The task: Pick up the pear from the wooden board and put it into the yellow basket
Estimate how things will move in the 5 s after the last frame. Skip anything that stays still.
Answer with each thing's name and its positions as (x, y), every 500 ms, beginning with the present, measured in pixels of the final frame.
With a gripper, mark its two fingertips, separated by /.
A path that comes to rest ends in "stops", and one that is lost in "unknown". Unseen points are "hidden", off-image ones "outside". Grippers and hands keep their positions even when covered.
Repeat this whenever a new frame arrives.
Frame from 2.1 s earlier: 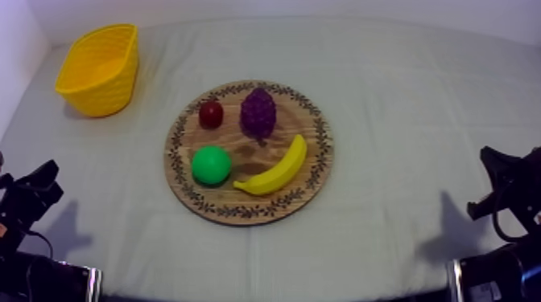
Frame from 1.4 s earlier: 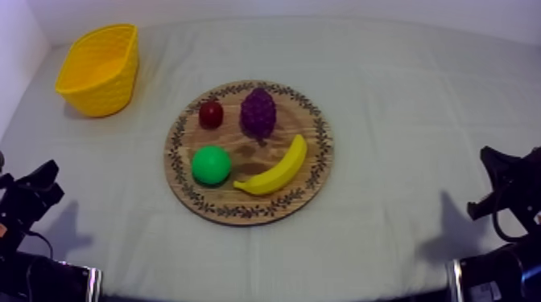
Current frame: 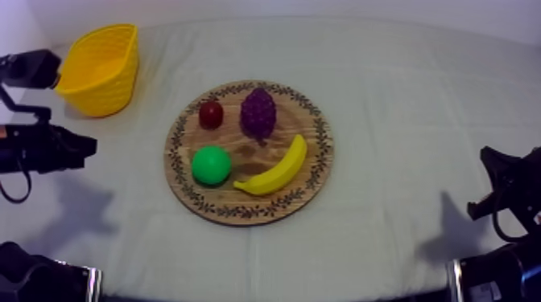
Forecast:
robot's left gripper: (92, 152)/(92, 152) (123, 134)/(123, 134) (149, 102)/(149, 102) (172, 108)/(172, 108) (177, 107)/(190, 110) (162, 113)/(211, 125) (157, 133)/(217, 150) (169, 163)/(224, 183) (180, 164)/(232, 182) (182, 167)/(230, 180) (189, 169)/(226, 180)

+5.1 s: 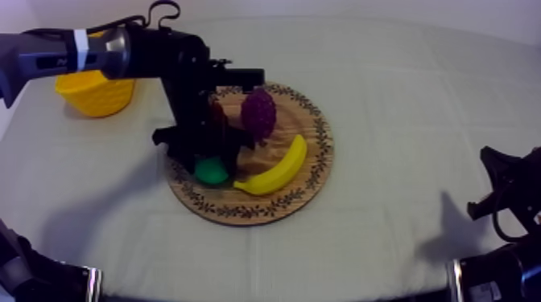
green round pear: (212, 166) (204, 132) (196, 97) (181, 64) (139, 41) (95, 29) (76, 29) (85, 41) (94, 55) (100, 65) (110, 69)
robot's left gripper: (190, 168)/(226, 179) (184, 141)/(222, 151) (172, 95)/(213, 102) (161, 78)/(202, 83) (120, 56)/(156, 55) (77, 45)/(109, 37) (59, 42)/(90, 32) (73, 51)/(102, 42) (83, 70)/(110, 62) (90, 78)/(117, 71) (85, 81)/(123, 70)

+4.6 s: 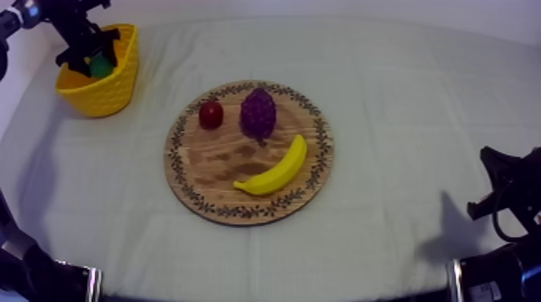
green round pear: (101, 66) (112, 70) stops
robot's left gripper: (90, 79)/(118, 71) (84, 80)/(123, 69) (80, 77)/(119, 66) (66, 62)/(106, 49) (53, 55)/(96, 40) (40, 64)/(84, 49) (30, 75)/(68, 62) (26, 93)/(58, 86) (33, 115)/(55, 111) (50, 142)/(52, 141) (56, 158)/(56, 157)

